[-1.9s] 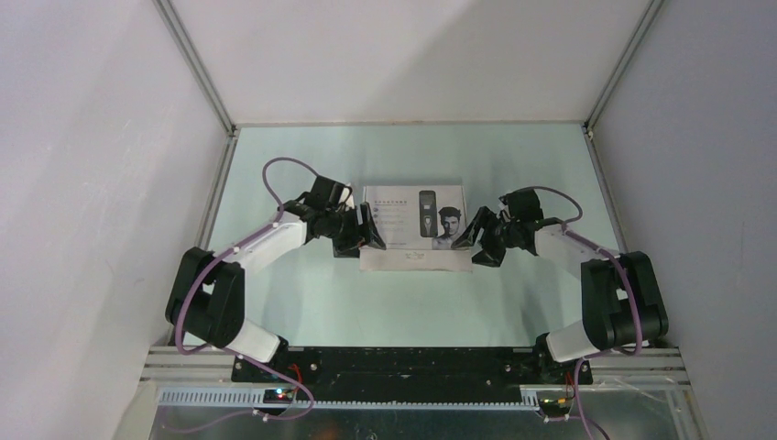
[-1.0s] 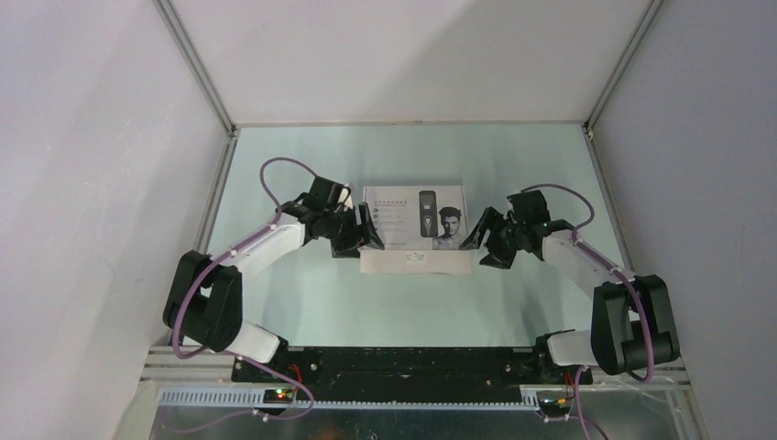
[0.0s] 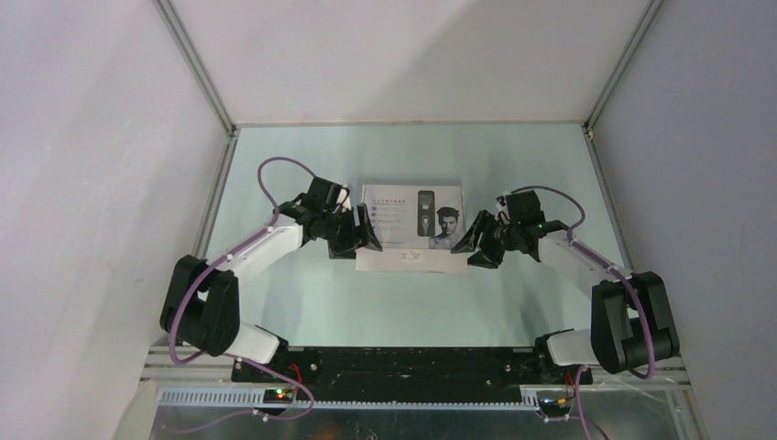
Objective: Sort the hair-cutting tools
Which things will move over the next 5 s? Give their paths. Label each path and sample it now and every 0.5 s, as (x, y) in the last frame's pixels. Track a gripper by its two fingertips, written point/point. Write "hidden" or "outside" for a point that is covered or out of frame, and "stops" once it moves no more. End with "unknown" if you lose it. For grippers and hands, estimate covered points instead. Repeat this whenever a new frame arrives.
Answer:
robot's left gripper: (359, 256)/(381, 248) (357, 259)/(379, 251) (356, 261)/(379, 254) (356, 261)/(378, 253) (356, 260)/(378, 253) (356, 260)/(378, 253) (356, 260)/(378, 253) (355, 259)/(377, 252) (355, 259)/(377, 253) (352, 259)/(375, 253) (351, 267)/(372, 262)
robot's right gripper: (452, 251)/(464, 261) (457, 248)/(471, 258) (456, 250)/(467, 257) (456, 250)/(465, 257) (458, 248)/(466, 255) (458, 249)/(466, 256) (458, 250)/(465, 257) (458, 248)/(465, 256) (458, 247)/(466, 255) (462, 251)/(470, 258) (459, 267)/(464, 271)

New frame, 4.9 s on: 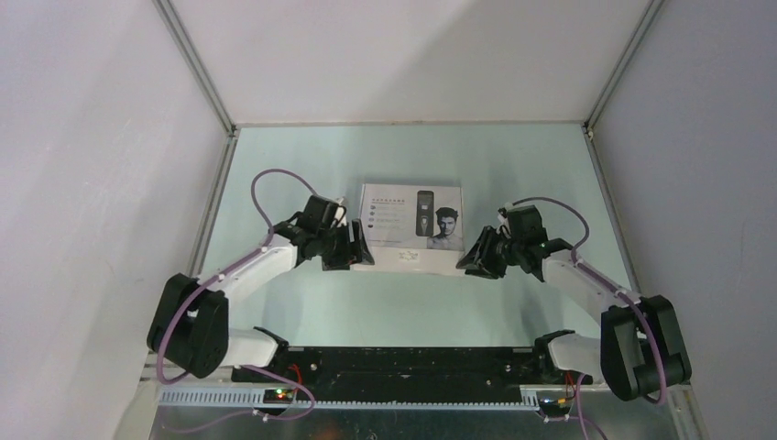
robot's left gripper: (350, 267)/(373, 262) (347, 271)/(364, 264) (353, 162)/(384, 157) (385, 165)/(411, 165) (376, 200)/(401, 198) (362, 240)/(387, 235) (363, 245)/(387, 237) (359, 254)/(383, 245) (360, 193)/(383, 180) (369, 197)/(391, 184) (373, 199)/(394, 186)
robot's right gripper: (459, 265)/(465, 270) (465, 267)/(467, 269) (453, 270)/(460, 271) (431, 284)/(438, 283) (435, 262)/(442, 263) (446, 243)/(454, 243) (441, 269)/(448, 268) (441, 273)/(448, 273) (469, 228)/(476, 230) (460, 206)/(466, 208) (447, 199)/(452, 201)

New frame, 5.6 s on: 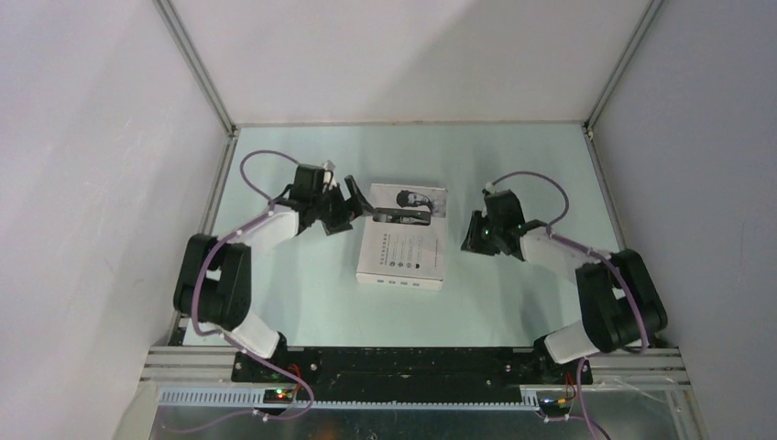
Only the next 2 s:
robot's left gripper: (353, 226)/(375, 212) (354, 270)/(377, 258) (359, 267)/(381, 255) (363, 268)/(387, 258) (304, 224)/(336, 216)
robot's right gripper: (462, 247)/(468, 248) (451, 293)/(457, 294) (441, 288)/(443, 288) (446, 284)/(447, 284) (495, 245)/(519, 248)

